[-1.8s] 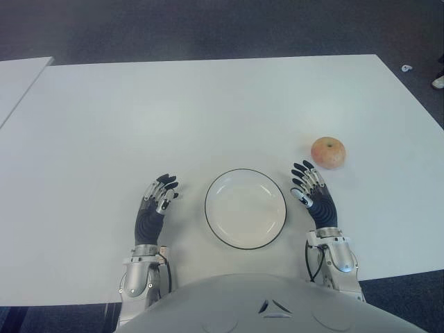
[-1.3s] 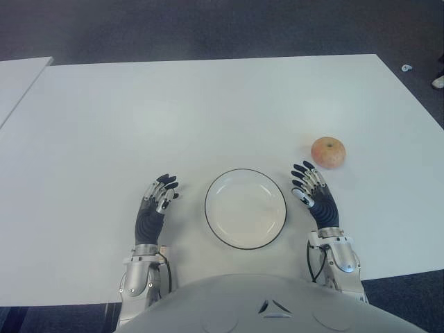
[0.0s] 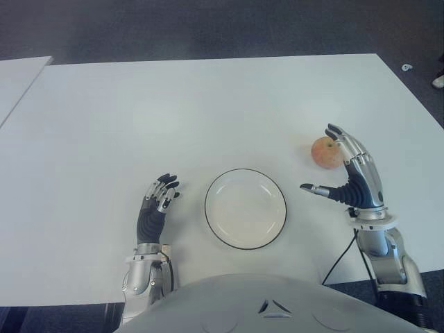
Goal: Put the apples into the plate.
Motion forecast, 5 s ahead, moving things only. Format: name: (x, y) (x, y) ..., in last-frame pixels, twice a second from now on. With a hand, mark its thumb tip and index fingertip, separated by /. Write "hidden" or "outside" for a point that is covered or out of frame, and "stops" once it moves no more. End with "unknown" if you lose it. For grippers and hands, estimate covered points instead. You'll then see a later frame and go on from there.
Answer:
red-yellow apple: (328, 153) (328, 153) (328, 153) (328, 153) (328, 153) (327, 149) (327, 149) (325, 148) (321, 150) (317, 153) (317, 154)
left robot hand: (173, 189)/(169, 175) (173, 188)/(169, 174) (173, 187)/(169, 173) (171, 187)/(166, 173) (166, 187)/(161, 173) (164, 189)/(160, 174) (163, 188)/(158, 173) stops
right robot hand: (300, 186)/(328, 125) (309, 175)/(331, 120) (318, 164)/(333, 114) (322, 159)/(336, 115) (322, 158)/(339, 119) (318, 160)/(335, 123) (314, 162)/(332, 128) (311, 162)/(330, 129) (307, 165)/(325, 132) (304, 169)/(321, 136) (304, 171)/(319, 139)

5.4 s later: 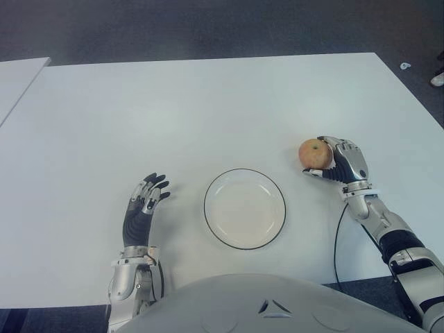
red-yellow apple: (316, 154) (316, 155) (316, 147) (316, 133) (296, 145) (276, 157) (256, 169) (239, 181) (238, 189) (241, 192) (245, 195)
right robot hand: (303, 171)/(318, 138) (303, 172)/(318, 139) (303, 164)/(318, 130) (302, 153)/(318, 112) (286, 167)/(296, 124) (269, 180)/(274, 136) (252, 193)/(251, 149) (238, 206)/(232, 161) (238, 214)/(230, 169) (241, 218)/(233, 173) (247, 221)/(235, 175)

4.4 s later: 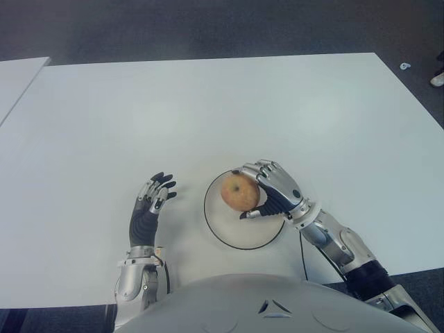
red-yellow apple: (240, 191) (244, 194) (248, 197) (252, 201) (259, 207) (261, 208) (260, 210) (251, 202) (246, 197) stops
white plate with dark rim: (246, 209) (246, 209) (246, 209) (246, 209) (246, 209) (246, 209) (246, 209) (234, 199) (230, 196) stops
left robot hand: (167, 189)/(163, 173) (167, 189)/(163, 173) (167, 189)/(163, 173) (168, 190)/(164, 174) (171, 190)/(167, 174) (172, 190)/(169, 174) (174, 191)/(171, 174) (175, 192)/(172, 175) (179, 194)/(176, 176) (178, 196)/(174, 177) (182, 196)/(178, 176)
right robot hand: (240, 217)/(232, 172) (246, 220)/(235, 175) (252, 224)/(237, 177) (259, 228)/(239, 182) (269, 233)/(242, 189) (272, 234)/(244, 191) (271, 236)/(243, 194) (257, 226)/(236, 185) (251, 221)/(233, 180) stops

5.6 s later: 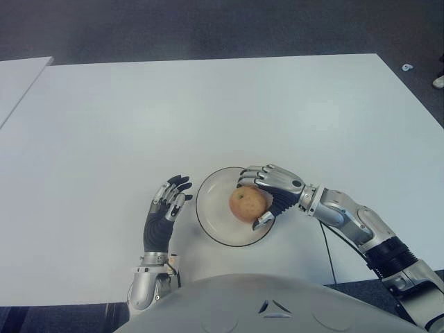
red-yellow apple: (249, 203) (255, 206) (261, 211) stops
left robot hand: (184, 194)/(180, 176) (185, 193)/(181, 175) (186, 191)/(182, 173) (185, 190)/(181, 172) (184, 191)/(179, 173) (180, 193)/(175, 175) (171, 191)/(167, 174) (165, 190)/(161, 173) (163, 190)/(159, 174) stops
right robot hand: (253, 228)/(237, 186) (259, 225)/(245, 186) (261, 214)/(241, 167) (265, 207)/(245, 158) (277, 192)/(261, 142) (294, 176)/(285, 130) (304, 171)/(296, 140) (308, 173)/(301, 150) (302, 181)/(298, 158) stops

